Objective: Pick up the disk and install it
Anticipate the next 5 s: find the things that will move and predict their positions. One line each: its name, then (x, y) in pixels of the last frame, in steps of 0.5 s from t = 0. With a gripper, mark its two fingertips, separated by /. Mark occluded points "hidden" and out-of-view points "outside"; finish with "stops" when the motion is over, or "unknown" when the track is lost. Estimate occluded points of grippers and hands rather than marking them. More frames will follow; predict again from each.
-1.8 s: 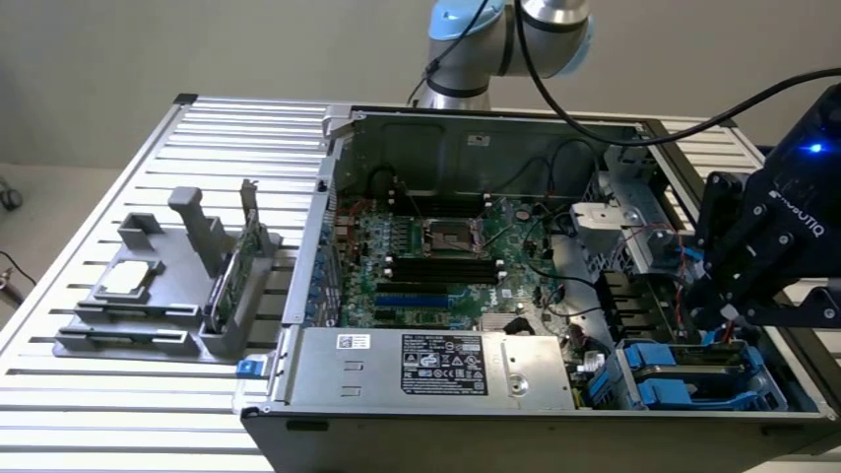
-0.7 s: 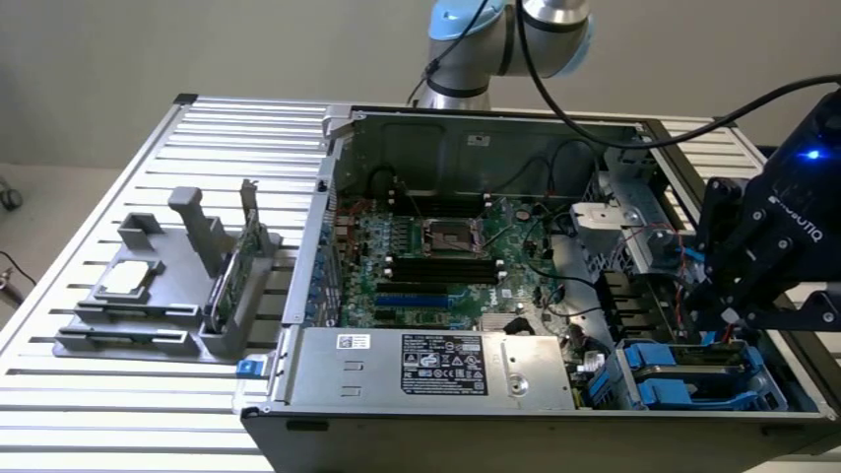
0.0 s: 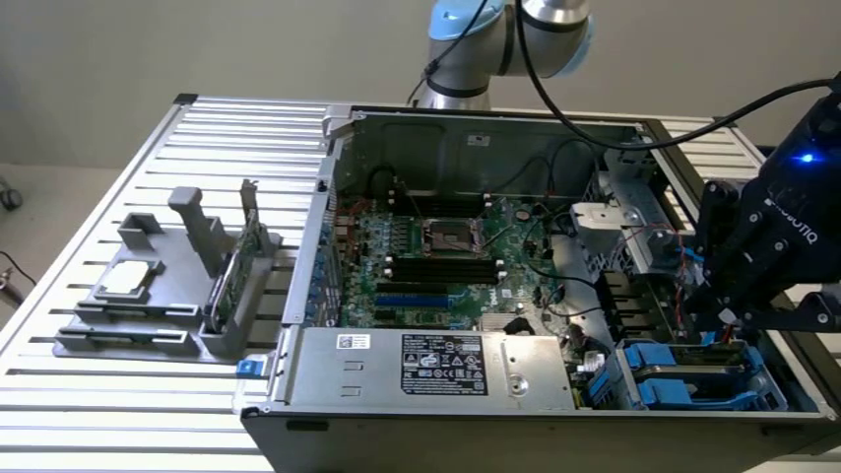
gripper: (704, 332)/(694, 315) (700, 328)/(696, 321) (698, 331)/(694, 324) (696, 333)/(692, 326) (695, 336)/(691, 329) (699, 343)/(695, 336) stops

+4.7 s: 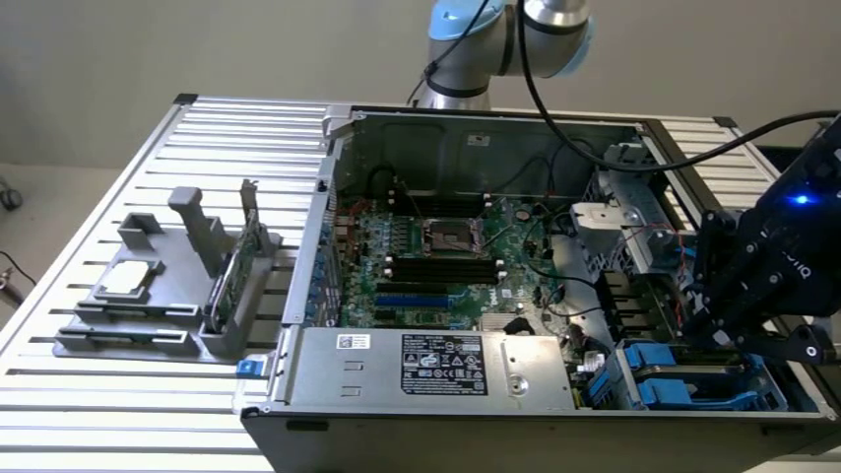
gripper: (698, 348)/(694, 340) (699, 350)/(694, 343) (697, 351)/(693, 344) (696, 350)/(692, 343) (697, 353)/(693, 346) (697, 356)/(693, 348) (697, 356)/(693, 349) (699, 362)/(691, 346) (702, 366)/(689, 342) (703, 362)/(690, 338) (687, 360)/(674, 336)

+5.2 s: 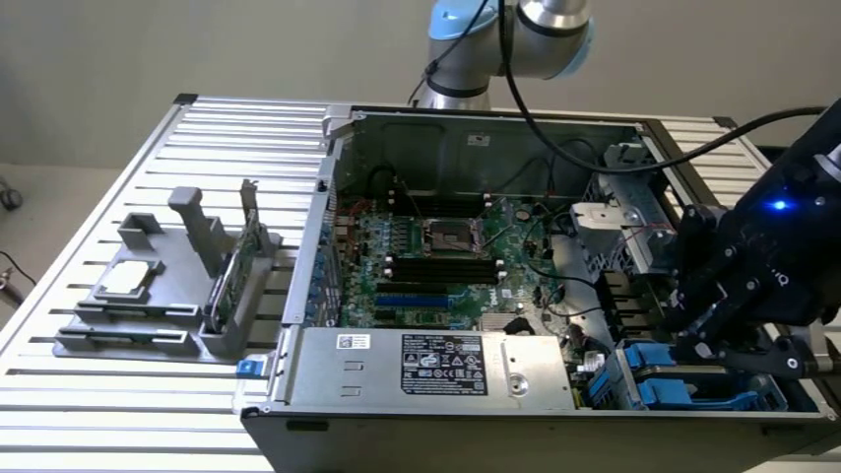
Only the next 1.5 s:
gripper: (682, 359)/(670, 335) (672, 356)/(661, 334) (666, 345)/(666, 344) (666, 344)/(666, 344)

